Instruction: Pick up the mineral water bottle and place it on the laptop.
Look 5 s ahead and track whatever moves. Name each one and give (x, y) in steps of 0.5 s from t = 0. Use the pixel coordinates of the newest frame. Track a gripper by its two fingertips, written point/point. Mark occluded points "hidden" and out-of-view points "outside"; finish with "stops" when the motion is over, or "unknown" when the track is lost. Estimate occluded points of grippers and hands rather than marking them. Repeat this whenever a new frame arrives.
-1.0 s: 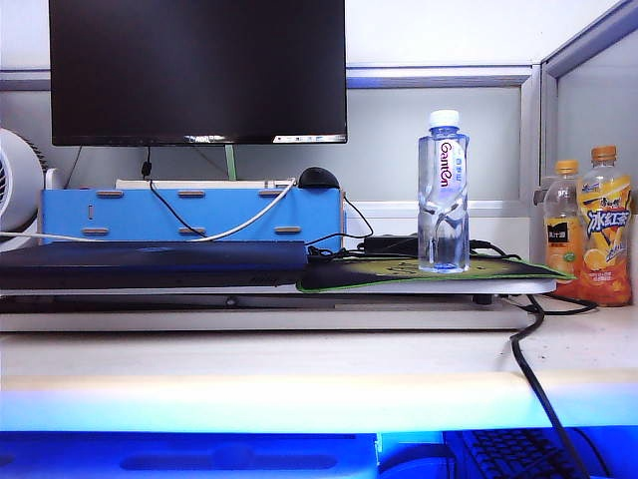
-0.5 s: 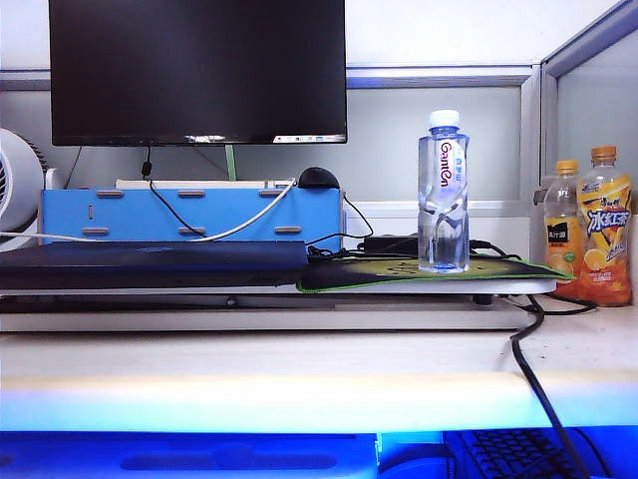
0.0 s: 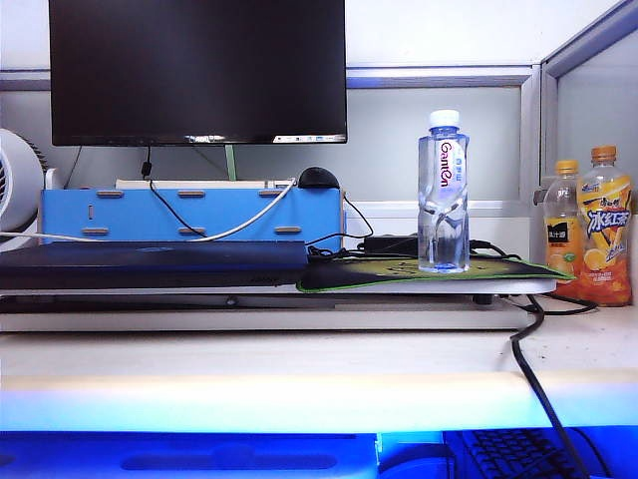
clear mineral water bottle: (444, 195) (444, 195) (444, 195) (444, 195) (444, 195) (441, 195) (441, 195) (412, 148) (303, 78) (239, 160) (237, 174)
robot's right gripper: outside outside (550, 9)/(551, 10) (501, 79)/(564, 101) (458, 154)/(521, 147) (404, 186)/(459, 179) (404, 207)/(459, 197) (417, 196)/(439, 192) (279, 86)/(299, 89) (207, 167)/(229, 167) (189, 172)/(249, 168)

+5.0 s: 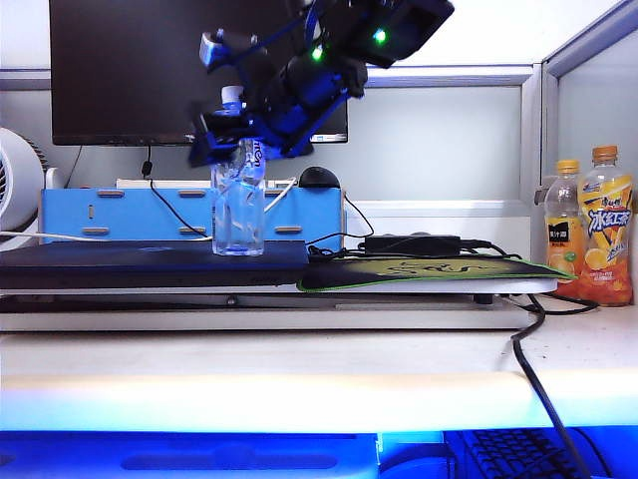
robot's right gripper: (191, 168)/(247, 164) (201, 93)/(258, 93) outside outside outside outside outside outside outside stops

